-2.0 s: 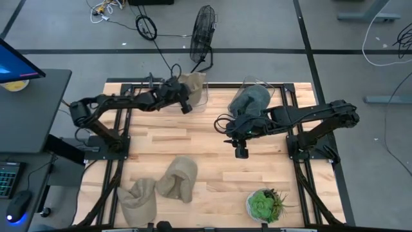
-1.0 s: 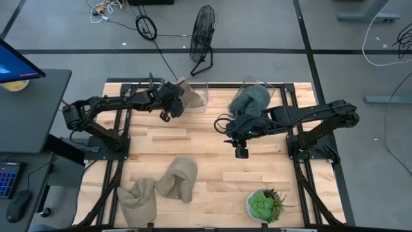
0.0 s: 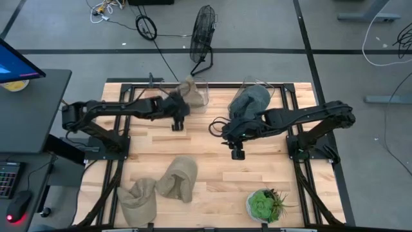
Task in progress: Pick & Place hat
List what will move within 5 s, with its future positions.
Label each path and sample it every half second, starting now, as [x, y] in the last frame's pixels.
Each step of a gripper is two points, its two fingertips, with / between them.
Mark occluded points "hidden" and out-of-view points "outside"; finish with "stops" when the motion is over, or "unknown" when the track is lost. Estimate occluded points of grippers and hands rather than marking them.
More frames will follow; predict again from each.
beige cloth cap: [178, 180] [178, 180] [178, 180] [179, 162] [179, 121] [180, 93] [183, 94] [187, 95] stops
robot's left gripper: [187, 107]/[187, 115] [179, 163]/[177, 170] [180, 172]/[179, 179] [182, 162]/[182, 162] [174, 113]/[175, 114] [176, 90]/[177, 90] [179, 99]/[180, 99] [180, 100]/[183, 100] [164, 106]/[168, 112] [156, 162]/[158, 169] [142, 186]/[148, 195]
robot's right gripper: [223, 143]/[222, 135] [217, 148]/[216, 140] stops

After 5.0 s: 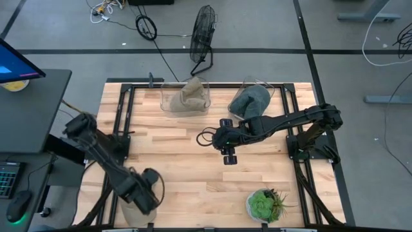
beige cloth cap: [138, 202] [138, 202] [144, 195] [165, 152] [169, 107] [180, 92] [192, 96] stops
robot's left gripper: [142, 186]/[148, 195] [136, 201]/[143, 208] [146, 197]/[146, 198] [163, 162]/[163, 162] [167, 114]/[167, 114] [187, 91]/[187, 91] [187, 102]/[187, 102] [183, 103]/[183, 106] [179, 101]/[180, 109] [166, 103]/[169, 111] [168, 118]/[170, 126]
robot's right gripper: [217, 149]/[217, 141] [214, 149]/[213, 141] [212, 149]/[211, 141] [210, 150]/[210, 142] [213, 154]/[212, 146] [214, 156]/[213, 148] [214, 156]/[213, 148] [214, 156]/[213, 148] [215, 156]/[214, 148] [229, 140]/[229, 132] [248, 134]/[248, 127]

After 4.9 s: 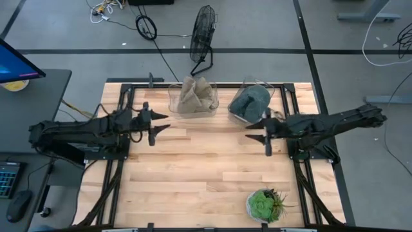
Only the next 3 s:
robot's left gripper: [169, 117]/[170, 125] [163, 118]/[165, 126] [163, 120]/[164, 128] [162, 120]/[164, 128] [163, 122]/[164, 130] stops
robot's right gripper: [244, 136]/[244, 129] [258, 135]/[257, 128] stops

